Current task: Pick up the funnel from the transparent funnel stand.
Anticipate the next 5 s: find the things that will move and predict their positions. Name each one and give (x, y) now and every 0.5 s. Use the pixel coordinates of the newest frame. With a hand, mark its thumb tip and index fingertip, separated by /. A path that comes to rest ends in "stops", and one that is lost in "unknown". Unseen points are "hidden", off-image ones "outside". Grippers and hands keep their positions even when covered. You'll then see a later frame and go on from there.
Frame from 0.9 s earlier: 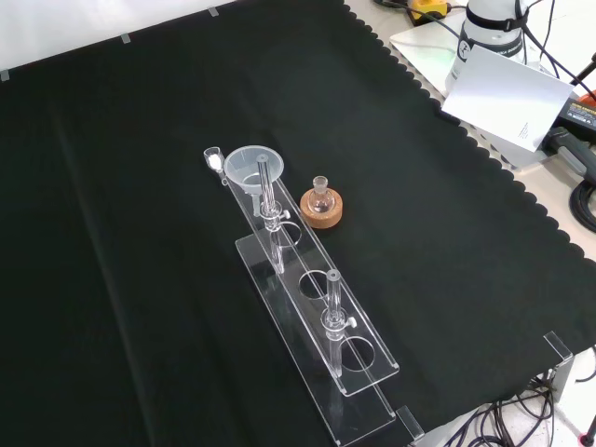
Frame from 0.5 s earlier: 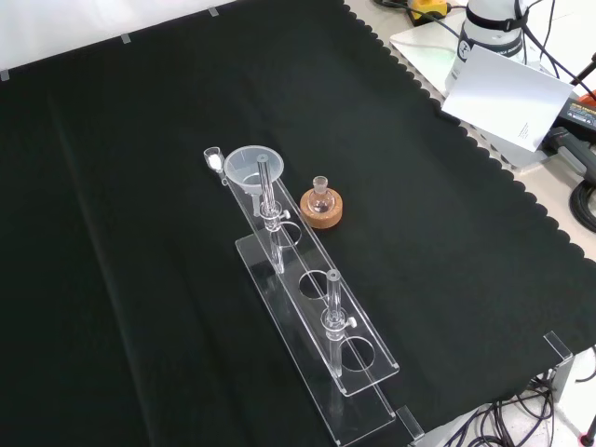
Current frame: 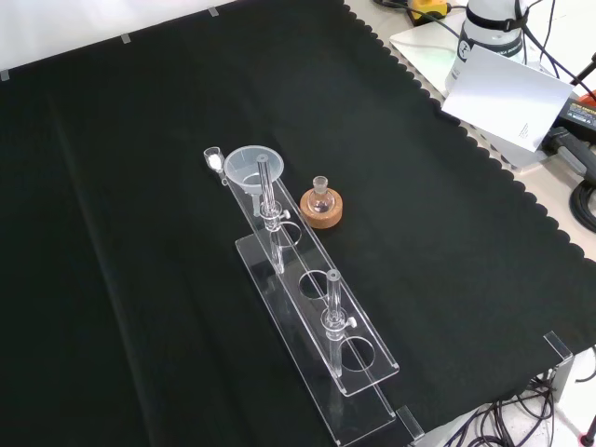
white and black robot hand: outside outside outside (293, 54)/(216, 41) (307, 95)/(217, 88) (307, 126)/(212, 127) (305, 153)/(210, 160) (304, 171)/(211, 183) (297, 174)/(208, 186) (294, 178)/(207, 189) (288, 180)/(215, 187)

